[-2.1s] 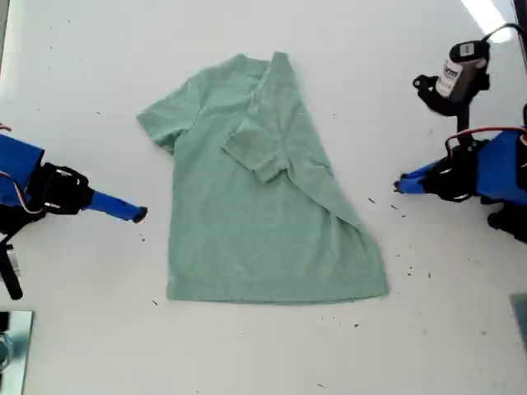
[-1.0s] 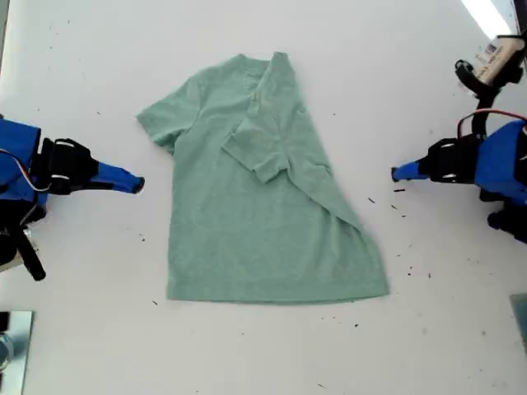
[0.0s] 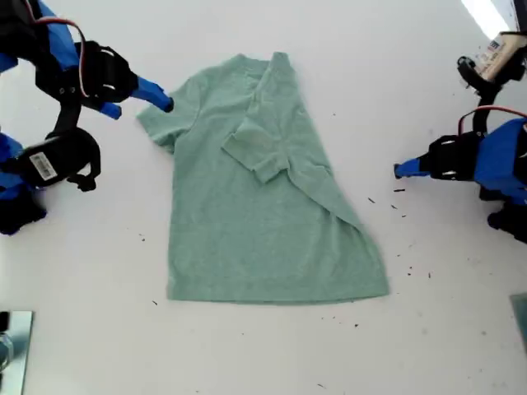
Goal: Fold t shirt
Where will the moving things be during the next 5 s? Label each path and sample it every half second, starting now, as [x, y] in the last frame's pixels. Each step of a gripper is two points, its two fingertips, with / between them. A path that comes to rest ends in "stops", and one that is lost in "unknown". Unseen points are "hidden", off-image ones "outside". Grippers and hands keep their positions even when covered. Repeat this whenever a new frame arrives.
green t-shirt: [259, 196] [259, 196] [257, 198] [258, 200] [263, 205] [263, 206] [263, 206] [263, 206] [263, 206] [263, 206] [282, 209]
robot's left gripper: [132, 115]/[166, 112] [141, 131]/[171, 129] [157, 120]/[158, 120] [201, 103]/[201, 103] [265, 137]/[271, 137] [189, 98]/[191, 98] [132, 205]/[132, 205] stops
robot's right gripper: [407, 170]/[402, 169] [407, 170]/[402, 170] [407, 171]/[402, 171] [406, 173]/[402, 172] [406, 173]/[402, 173] [407, 173]/[404, 173] [406, 175]/[404, 176] [396, 186]/[394, 188] [376, 209]/[354, 226] [372, 252]/[353, 265] [397, 244]/[395, 245]

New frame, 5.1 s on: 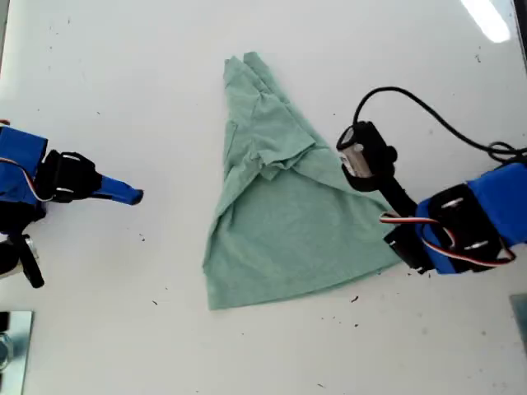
green t-shirt: [288, 211] [280, 209] [274, 207] [274, 207] [274, 207] [274, 207] [273, 207] [273, 207] [270, 202] [266, 196] [262, 191]
robot's left gripper: [136, 203]/[136, 203] [136, 203]/[136, 203] [136, 203]/[136, 203] [137, 201]/[137, 201] [136, 198]/[136, 198] [150, 216]/[150, 216] [185, 239]/[212, 246] [197, 264]/[227, 274] [175, 267]/[175, 267] [211, 259]/[211, 259] [280, 258]/[285, 261]
robot's right gripper: [403, 239]/[402, 240] [326, 257]/[325, 258] [332, 256]/[314, 278] [395, 195]/[383, 202] [413, 187]/[411, 187] [412, 186]/[409, 187] [411, 186]/[408, 187] stops

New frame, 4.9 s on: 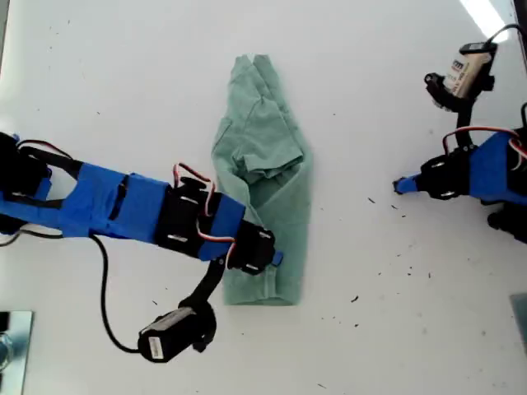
green t-shirt: [262, 191] [262, 191] [262, 191] [262, 191] [262, 191] [262, 191] [262, 192] [259, 205] [258, 214] stops
robot's left gripper: [278, 262]/[280, 263] [205, 203]/[206, 203] [129, 214]/[130, 214] [153, 232]/[154, 232] [206, 284]/[235, 298] [223, 276]/[246, 286] [231, 283]/[232, 283] [234, 307]/[235, 307] stops
robot's right gripper: [407, 185]/[405, 186] [407, 185]/[405, 186] [407, 185]/[405, 186] [395, 193]/[392, 195] [319, 254]/[297, 278] [306, 265]/[284, 284] [305, 269]/[304, 270] [302, 294]/[301, 295] [311, 281]/[287, 311] [314, 282]/[279, 307] [317, 288]/[294, 300]

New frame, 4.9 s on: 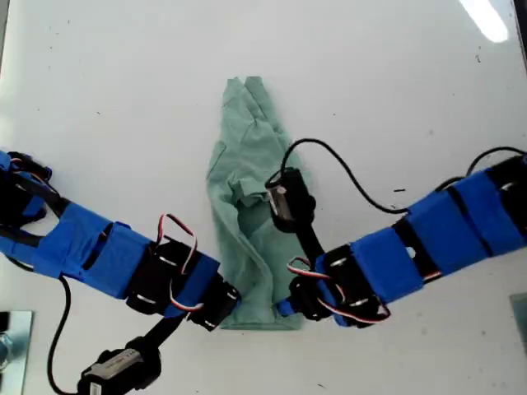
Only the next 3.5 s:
green t-shirt: [258, 214] [260, 213] [262, 212] [257, 198] [252, 182] [248, 161] [249, 154] [249, 155]
robot's left gripper: [233, 306]/[233, 306] [235, 300]/[235, 301] [241, 303]/[241, 303] [235, 336]/[235, 336] [251, 227]/[251, 227] [218, 125]/[234, 126] [143, 70]/[163, 59] [143, 187]/[145, 186]
robot's right gripper: [318, 287]/[289, 303] [316, 289]/[312, 291] [313, 292]/[309, 295] [300, 311]/[297, 314] [278, 202]/[275, 204] [283, 109]/[261, 114] [385, 48]/[342, 42] [410, 153]/[397, 154]

